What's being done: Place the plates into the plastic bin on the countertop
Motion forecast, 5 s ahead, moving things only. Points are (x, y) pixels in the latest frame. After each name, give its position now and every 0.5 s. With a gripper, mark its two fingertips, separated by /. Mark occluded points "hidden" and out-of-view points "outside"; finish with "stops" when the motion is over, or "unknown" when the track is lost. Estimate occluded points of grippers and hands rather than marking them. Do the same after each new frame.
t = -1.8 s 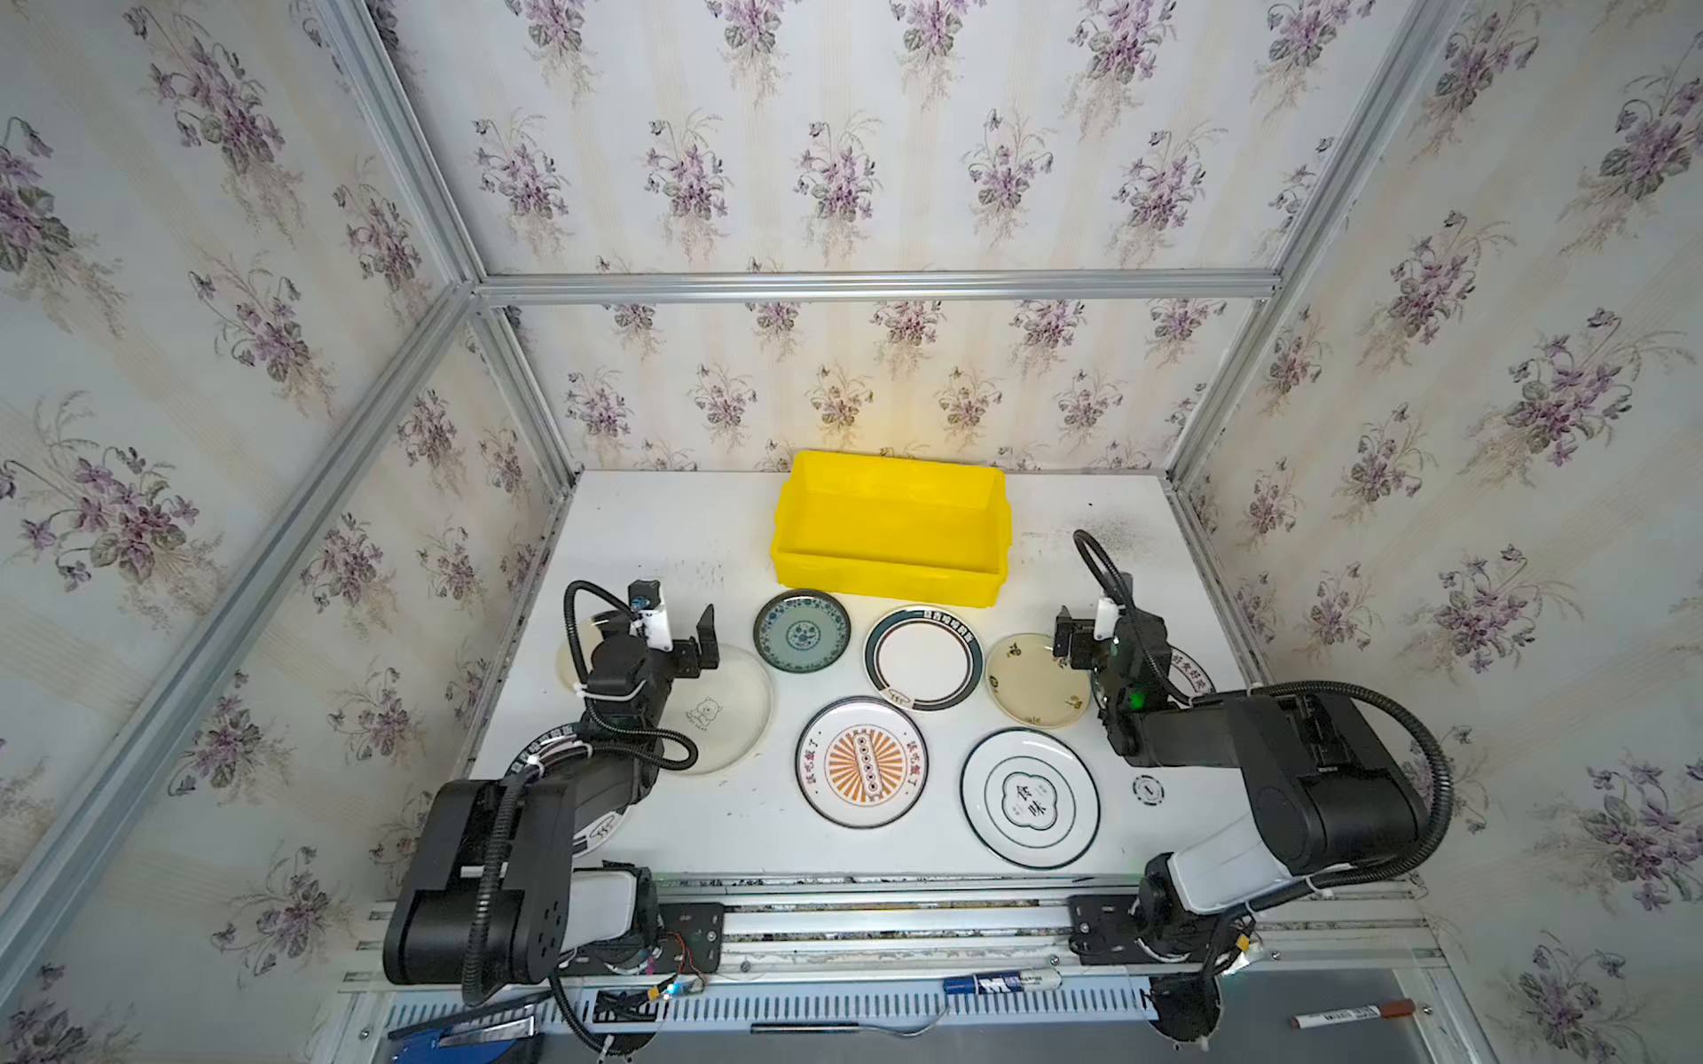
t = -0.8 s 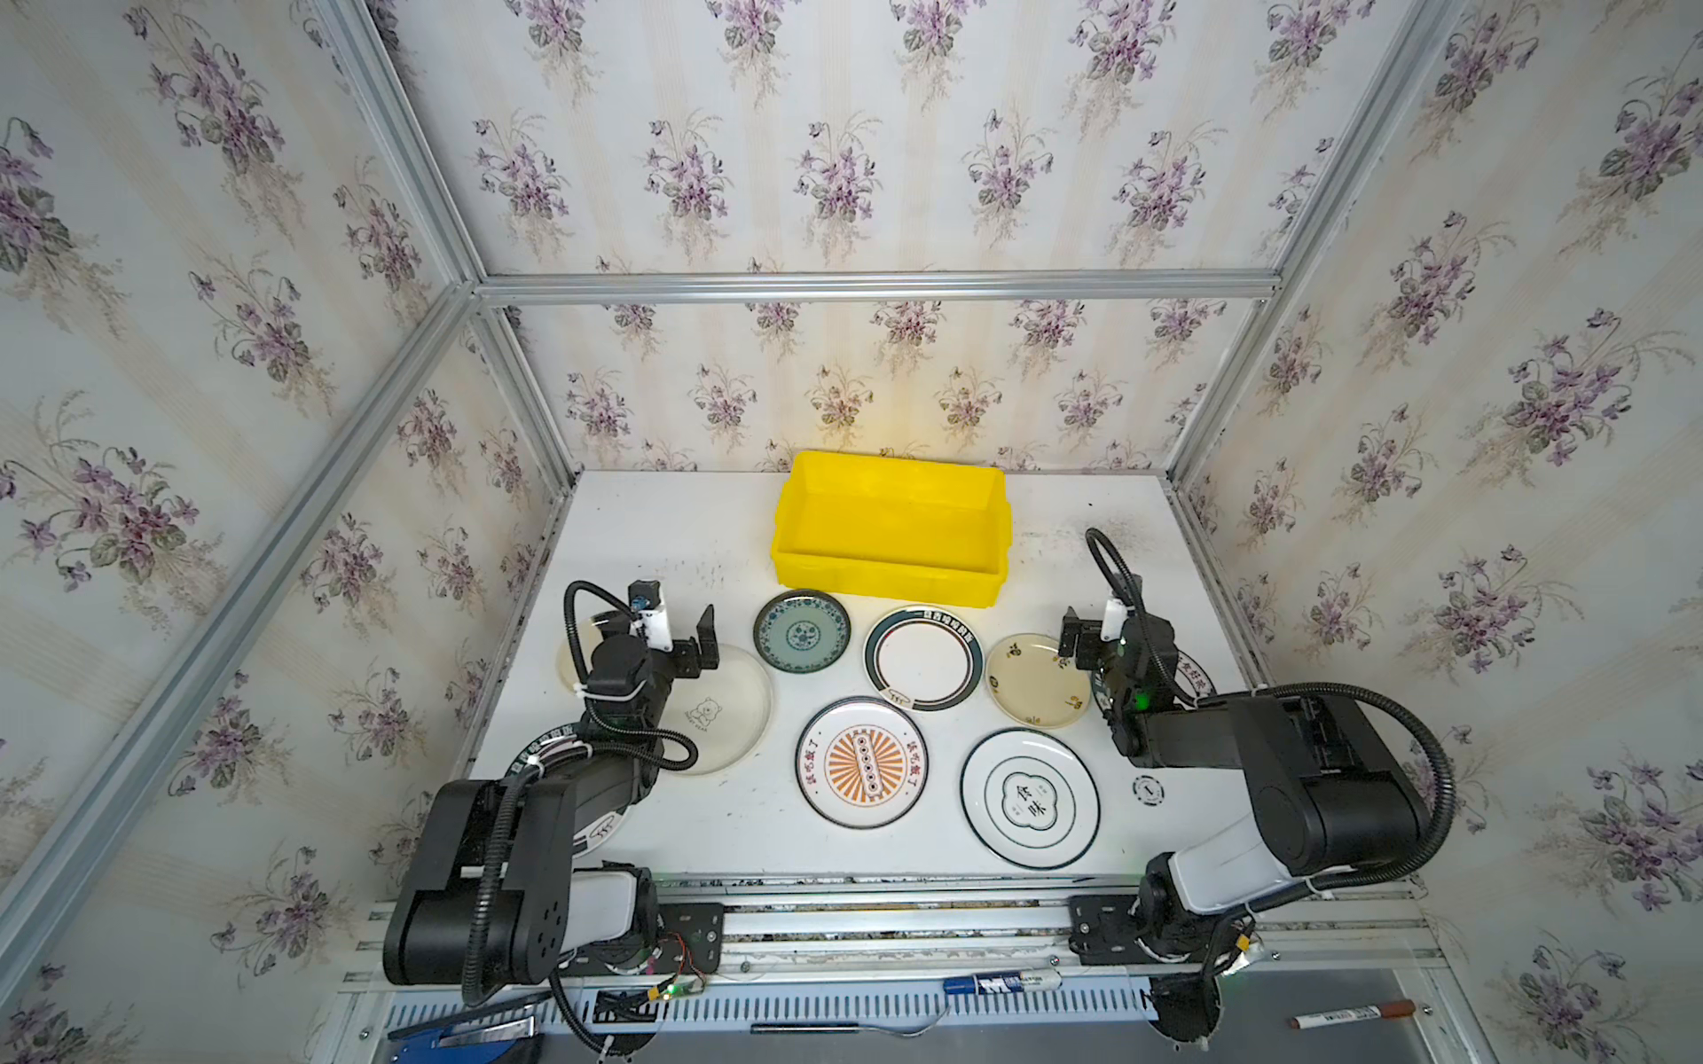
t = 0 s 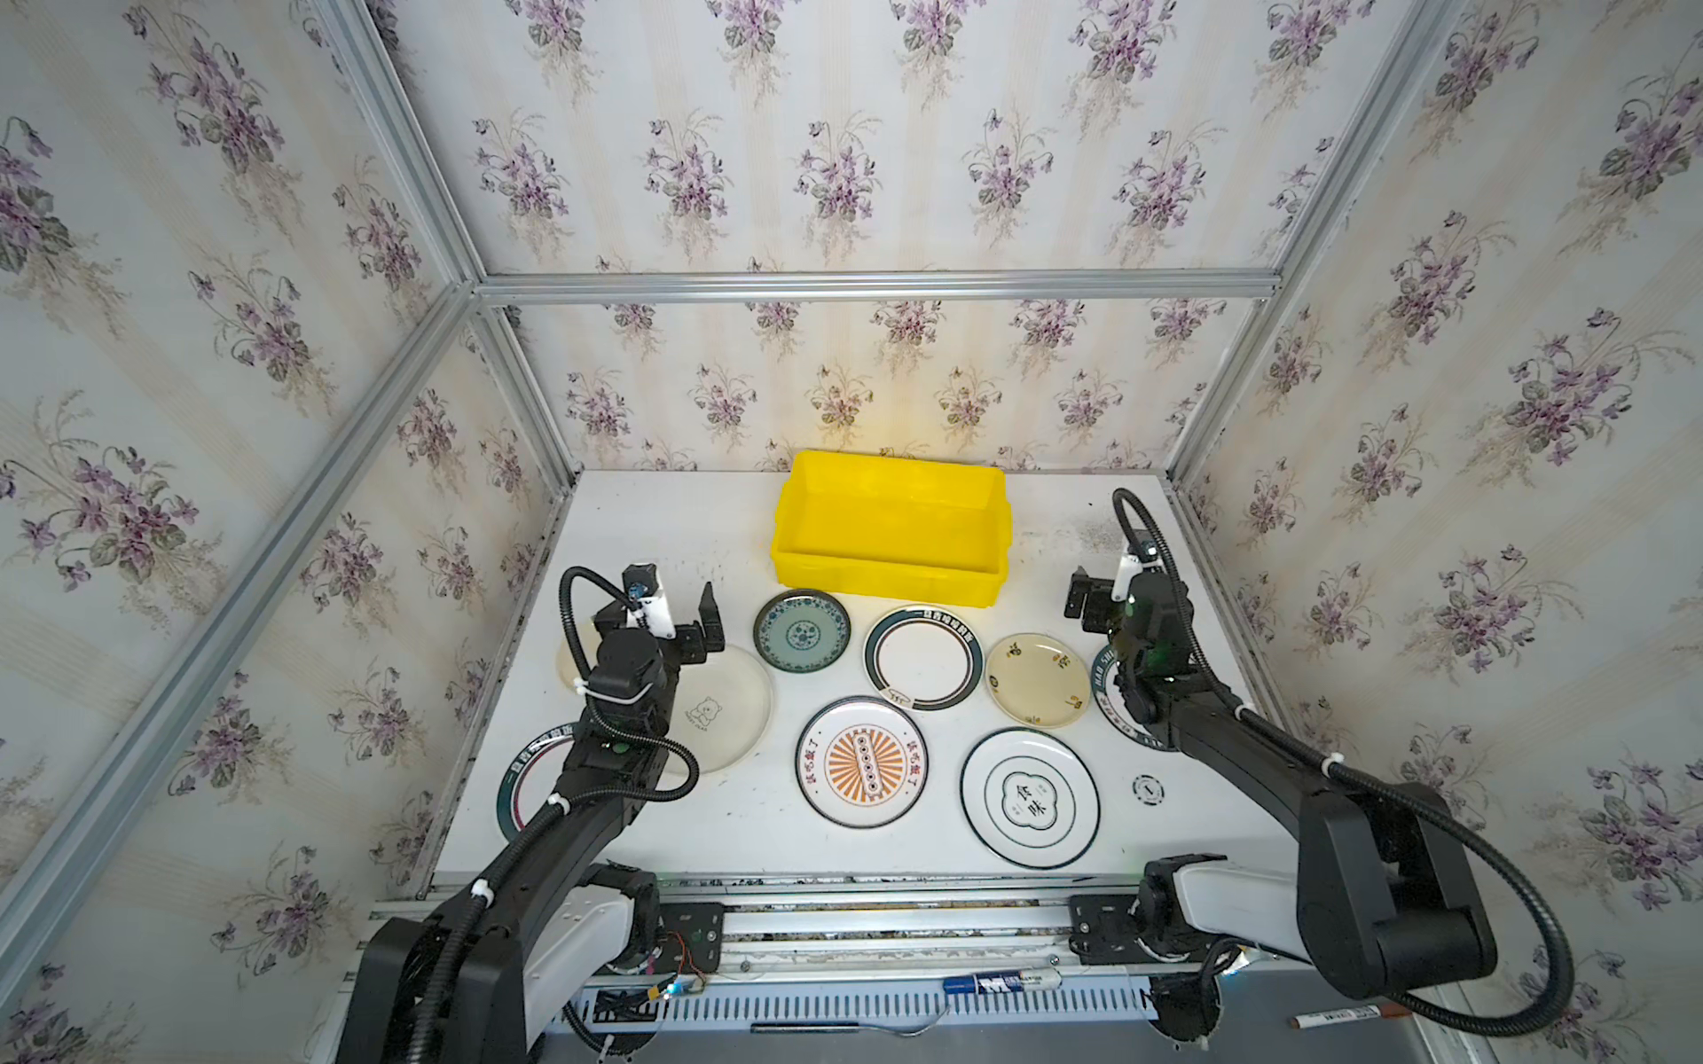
robot's left gripper: (635, 590)/(708, 586) (670, 637)/(741, 630) (737, 665)/(801, 675) stops
robot's right gripper: (1080, 570)/(1152, 577) (1071, 623)/(1136, 643) (1105, 696)/(1170, 742) (1120, 722)/(1167, 780) (1127, 717)/(1156, 765) (1125, 729)/(1146, 774) (1134, 728)/(1144, 772) (1147, 725)/(1153, 759) (1154, 729)/(1158, 753) (1156, 725)/(1158, 739) (1155, 710)/(1156, 717)

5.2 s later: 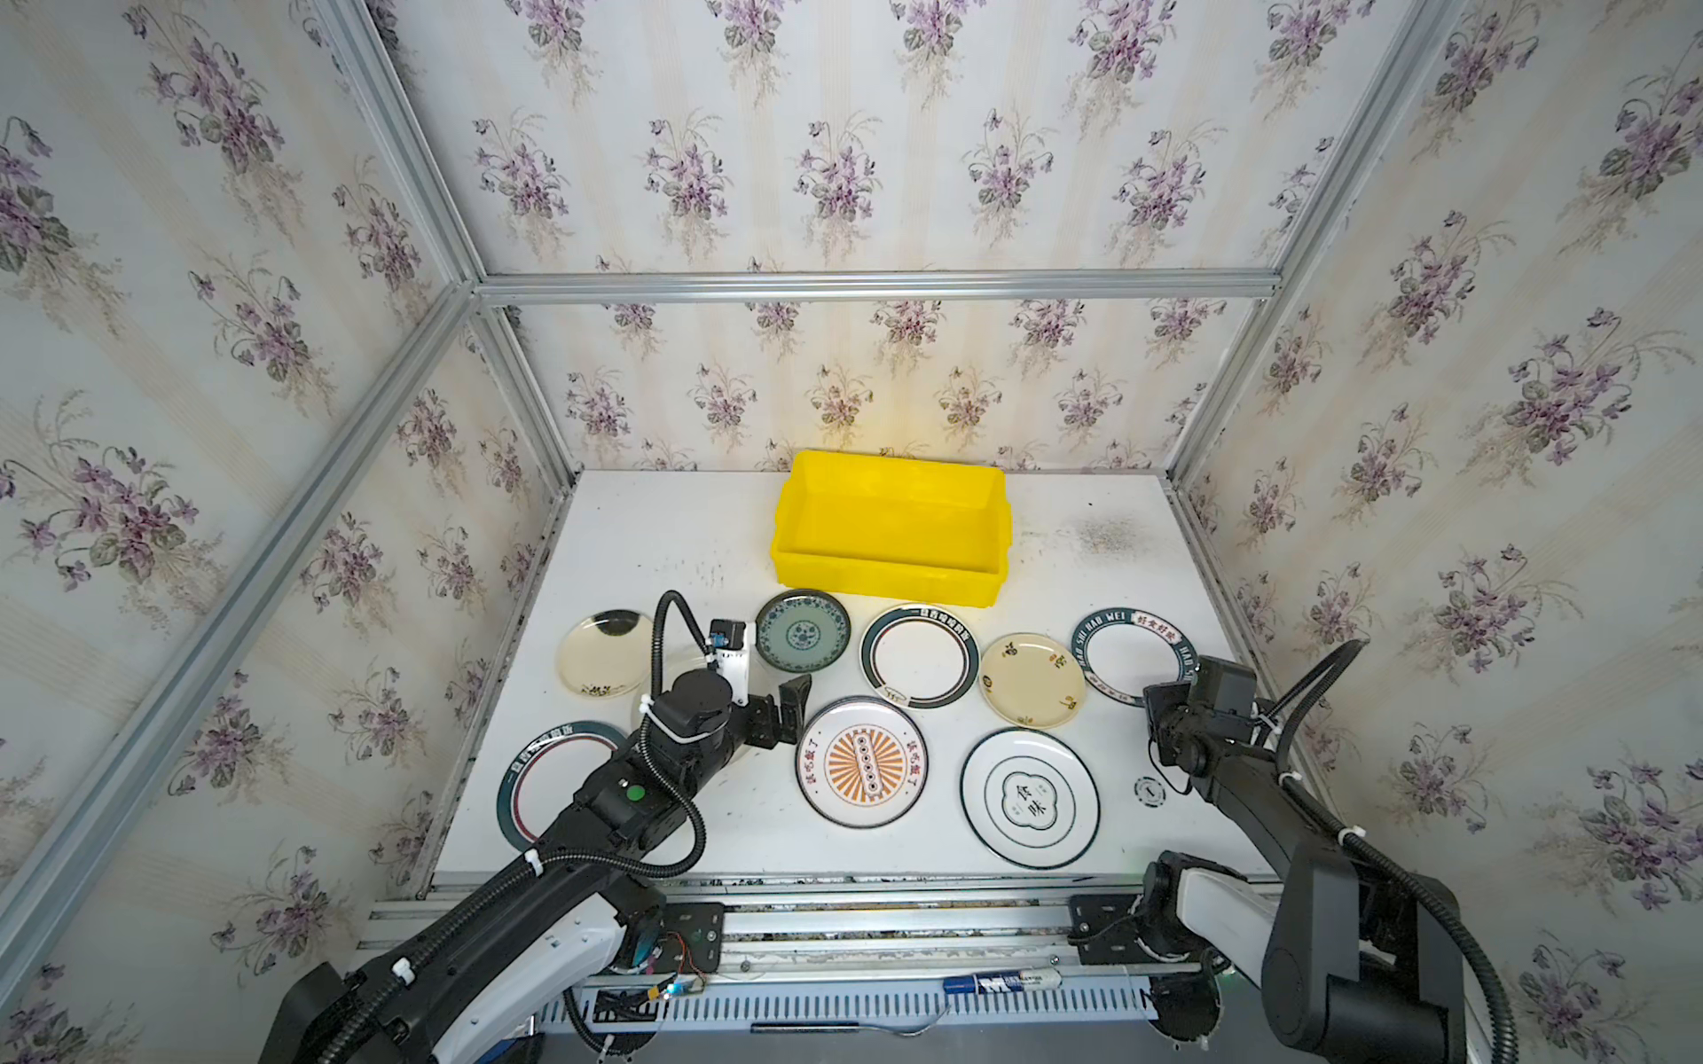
white plate with green lettered rim: (1136, 657) (1147, 654) (1115, 634) (1084, 613) (1038, 625) (1027, 627) (1021, 628) (1008, 628) (949, 582) (864, 503) (835, 495)
robot's left gripper: (745, 668)/(809, 680) (747, 669)/(811, 680) (756, 664)/(819, 675) (816, 641)/(875, 652) (891, 625)/(949, 640) (920, 621)/(971, 634) (955, 620)/(970, 624) (970, 617)/(973, 618) (902, 537)/(906, 537) (813, 474)/(817, 473) (807, 490)/(811, 490)
robot's right gripper: (1157, 703)/(1158, 710) (1177, 687)/(1179, 693) (1180, 664)/(1183, 669) (1141, 643)/(1144, 647) (1095, 658)/(1097, 661) (1085, 657)/(1087, 660) (1072, 658)/(1073, 661) (1060, 656)/(1076, 673) (1052, 658)/(1076, 681) (1055, 684)/(1079, 704) (1054, 701)/(1079, 724)

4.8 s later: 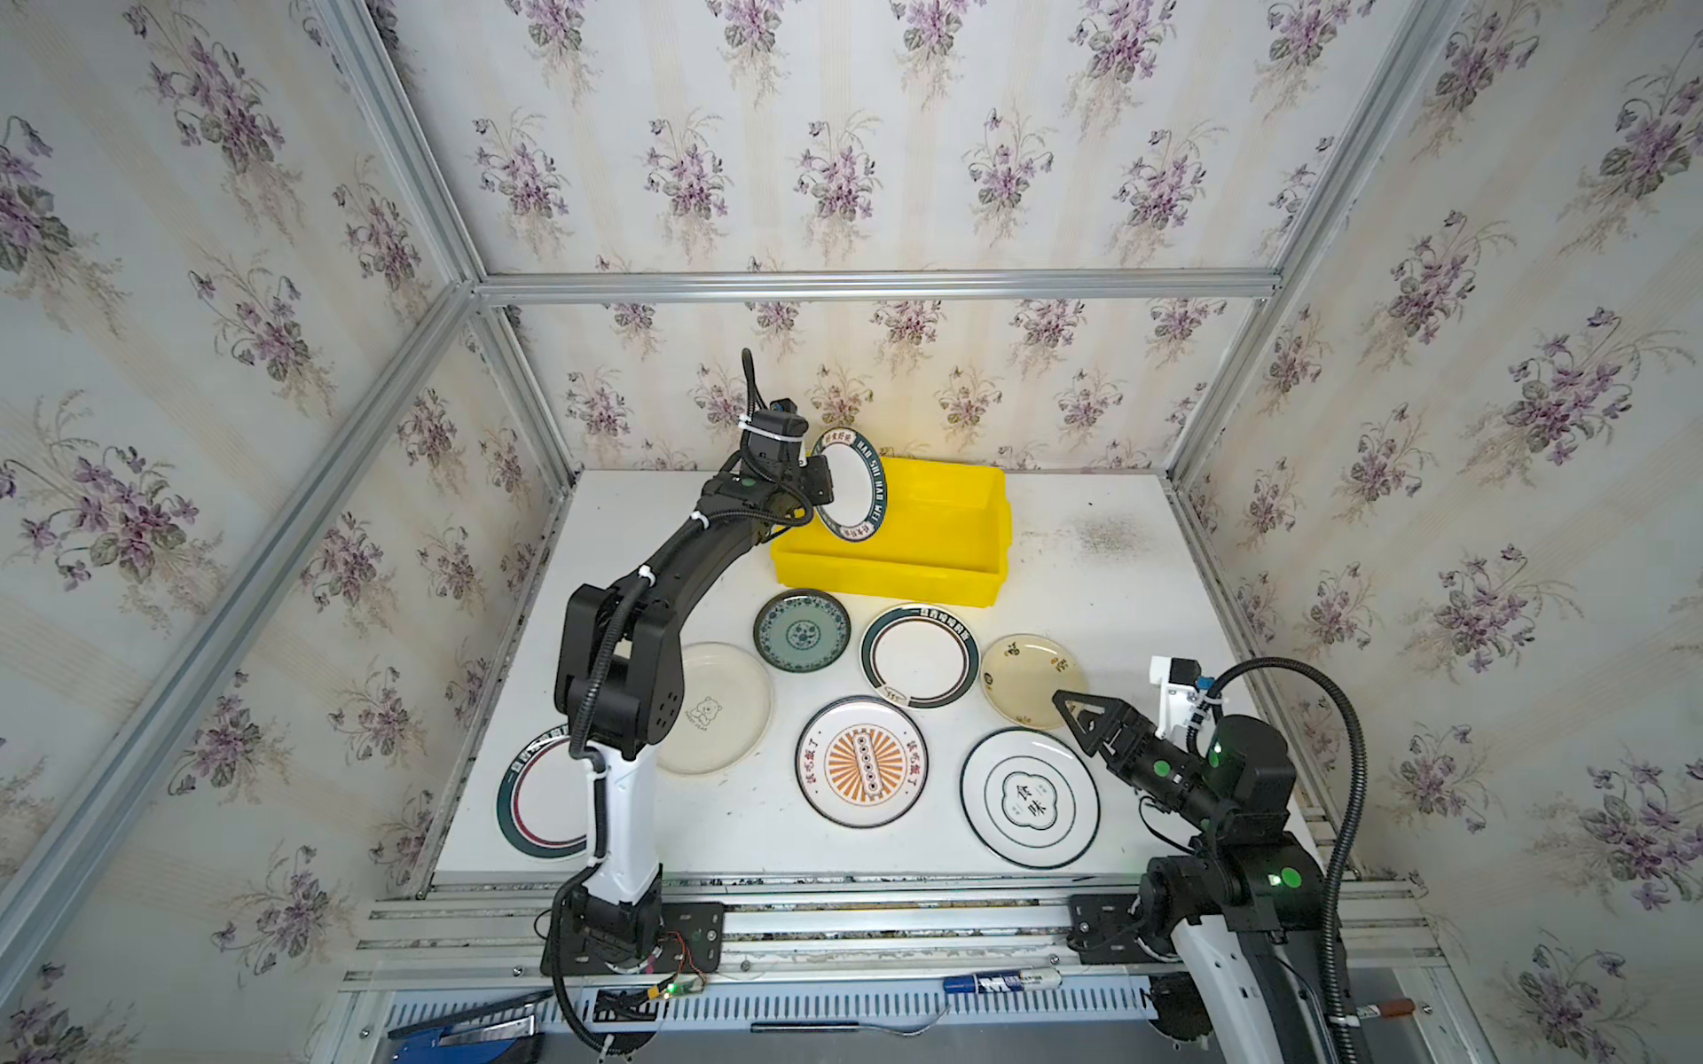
white plate with green lettered rim: (846, 484) (817, 511) (817, 513) (832, 523) (848, 532) stops
robot's left gripper: (814, 476)/(818, 475) (791, 499)/(795, 499) (789, 497)/(797, 497) (793, 507)/(804, 507) (778, 493)/(820, 492) (764, 550)/(827, 550) (745, 625)/(806, 628) (748, 635)/(808, 638) (756, 631)/(815, 635) stops
robot's right gripper: (1055, 696)/(1080, 716) (1052, 702)/(1081, 726) (1056, 706)/(1087, 732) (1057, 706)/(1088, 732) (1063, 709)/(1101, 741) (1064, 725)/(1116, 759) (1059, 737)/(1115, 775) (1059, 746)/(1103, 773) (1053, 762)/(1093, 782) stops

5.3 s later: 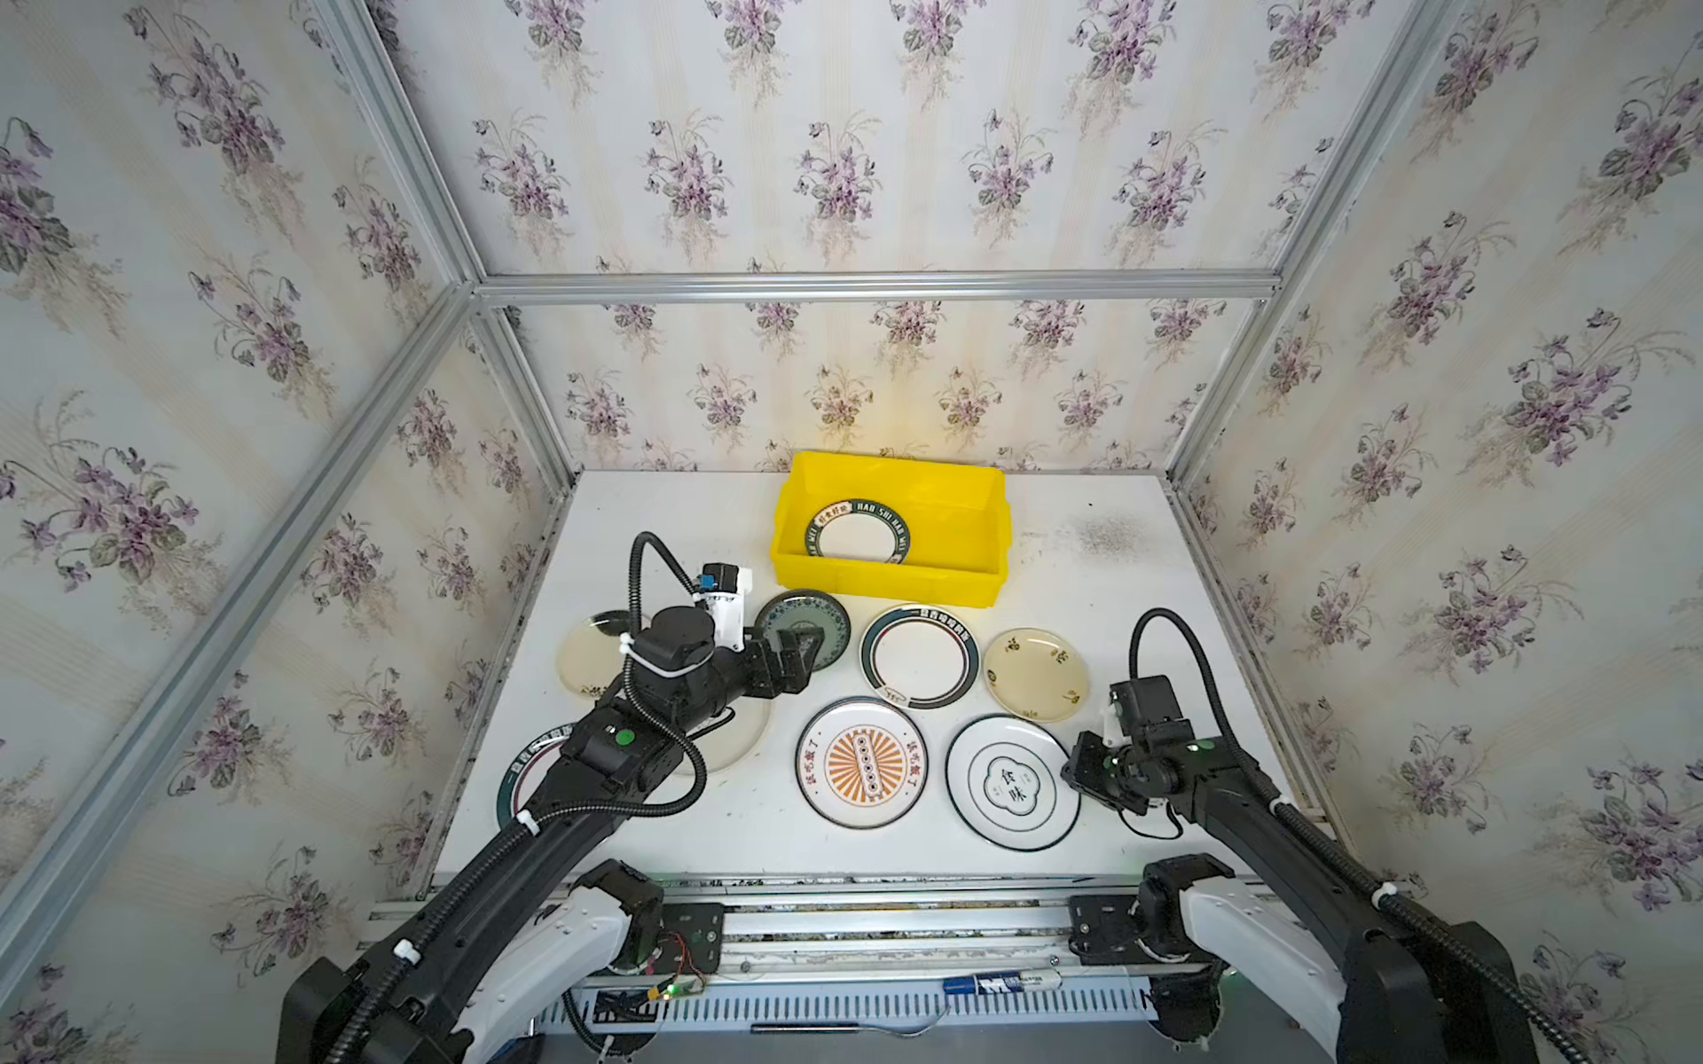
white plate with thin black rim: (1014, 782) (1011, 779) (1005, 771) (996, 757) (996, 753) (988, 743) (989, 748) (985, 748) (977, 738) (979, 730) (976, 723)
robot's right gripper: (1063, 772)/(1079, 780) (1066, 767)/(1080, 774) (1059, 774)/(1073, 782) (1058, 770)/(1064, 773) (1067, 771)/(1072, 774) (1050, 770)/(1065, 779) (1028, 763)/(1054, 783) (1030, 764)/(1042, 775) (1032, 761)/(1035, 763) (1035, 747)/(1038, 750) (1032, 746)/(1035, 749)

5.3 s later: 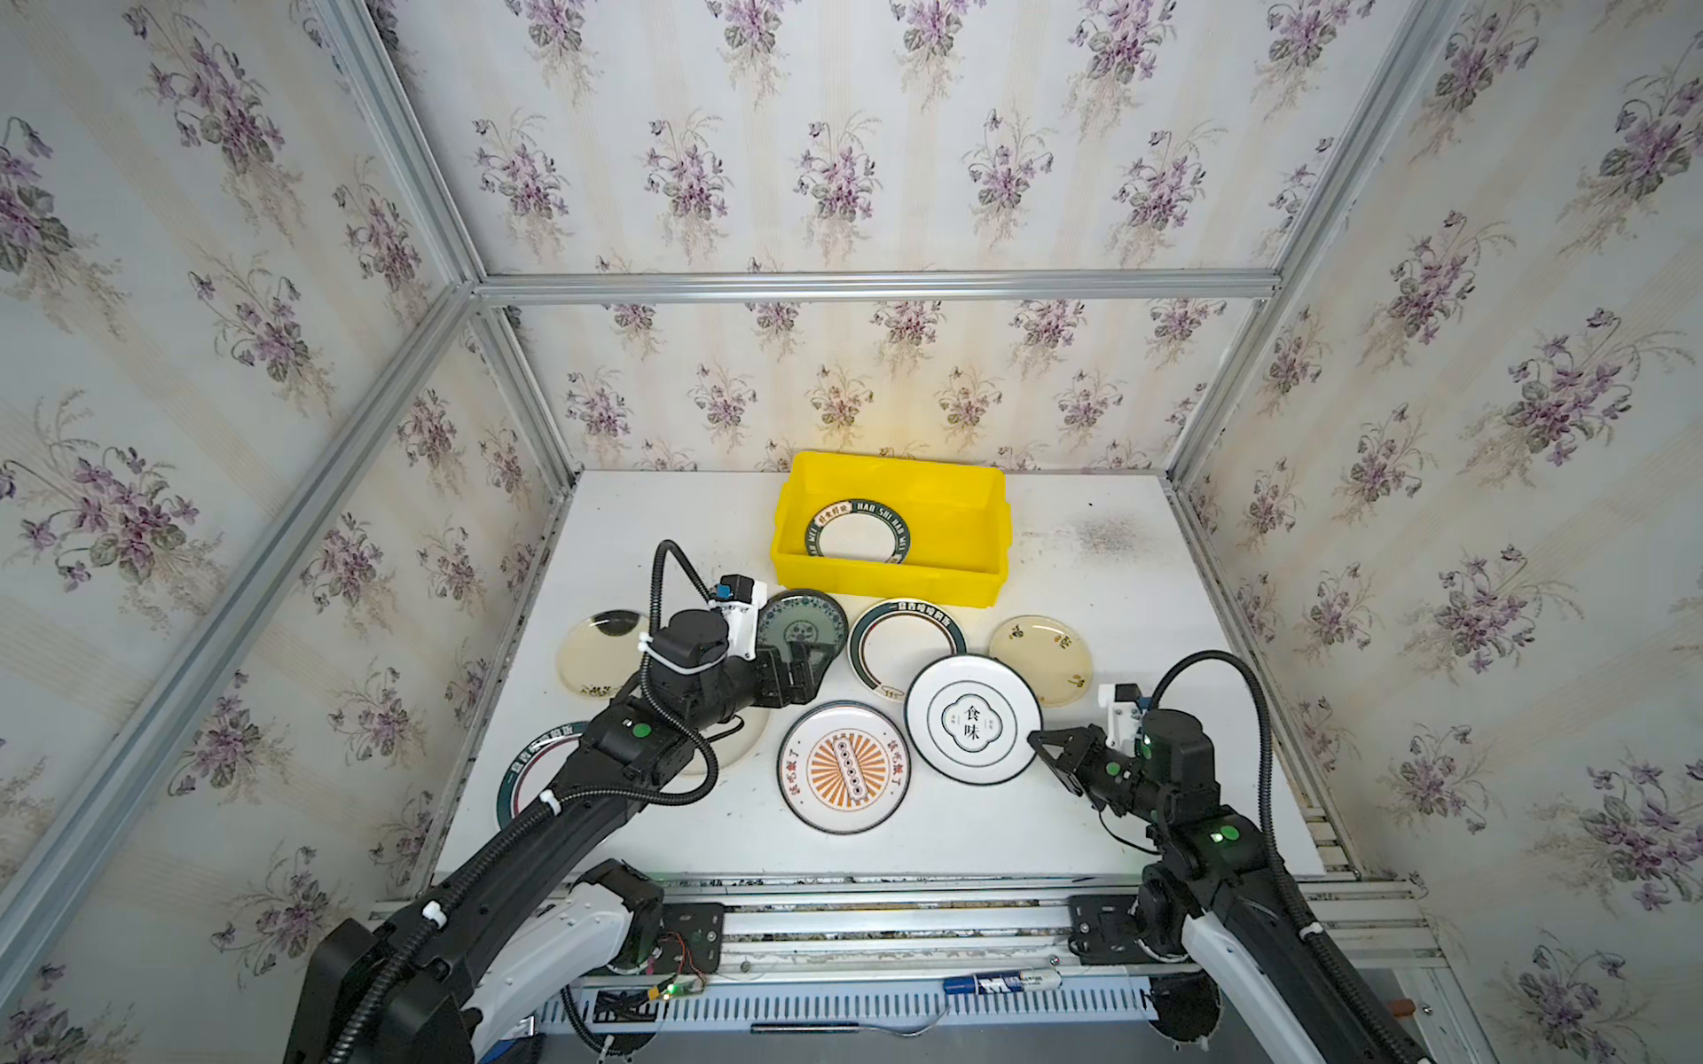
white plate with thin black rim: (974, 718) (966, 702) (962, 688) (962, 678) (963, 676) (966, 680) (962, 662) (942, 581) (906, 514) (870, 509) (850, 522)
robot's left gripper: (778, 651)/(833, 651) (802, 657)/(851, 656) (834, 658)/(882, 658) (883, 666)/(908, 666) (908, 664)/(910, 663) (909, 664)/(912, 663) (907, 651)/(910, 651) (890, 582)/(893, 581) (853, 499)/(856, 499) (834, 496)/(837, 495) (818, 512)/(821, 511)
robot's right gripper: (1029, 737)/(1031, 740) (1022, 716)/(1024, 719) (1018, 701)/(1020, 704) (1021, 695)/(1023, 698) (1021, 696)/(1023, 698) (1016, 685)/(1030, 704) (1014, 688)/(1031, 711) (1014, 693)/(1029, 716) (1017, 703)/(1035, 725) stops

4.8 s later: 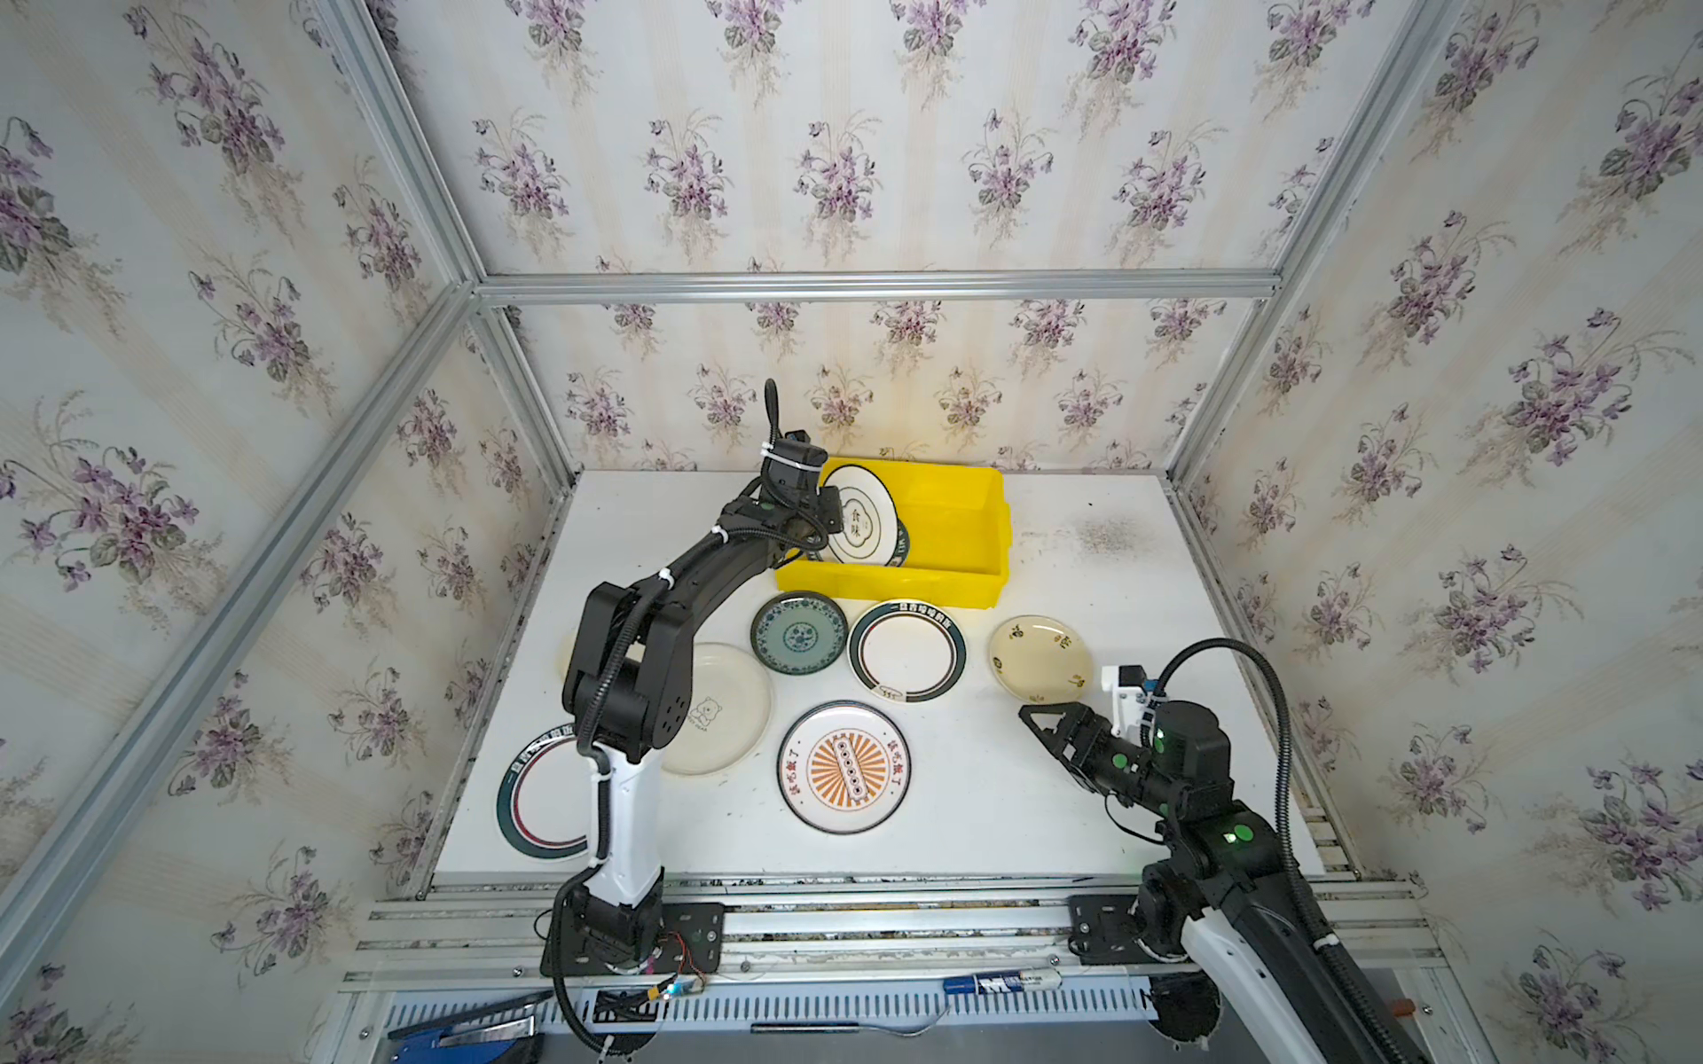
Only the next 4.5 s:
robot's left gripper: (823, 507)/(827, 506) (817, 509)/(820, 509) (803, 517)/(812, 518) (781, 500)/(831, 504) (764, 500)/(831, 507) (730, 592)/(798, 592) (740, 658)/(798, 655) (778, 675)/(827, 675) stops
robot's right gripper: (1021, 711)/(1042, 734) (1019, 713)/(1042, 736) (1018, 713)/(1042, 736) (1019, 708)/(1044, 730) (1033, 694)/(1075, 720) (1052, 695)/(1101, 727) (1052, 681)/(1096, 717) (1059, 679)/(1095, 717) (1067, 663)/(1092, 699) (1066, 665)/(1084, 695)

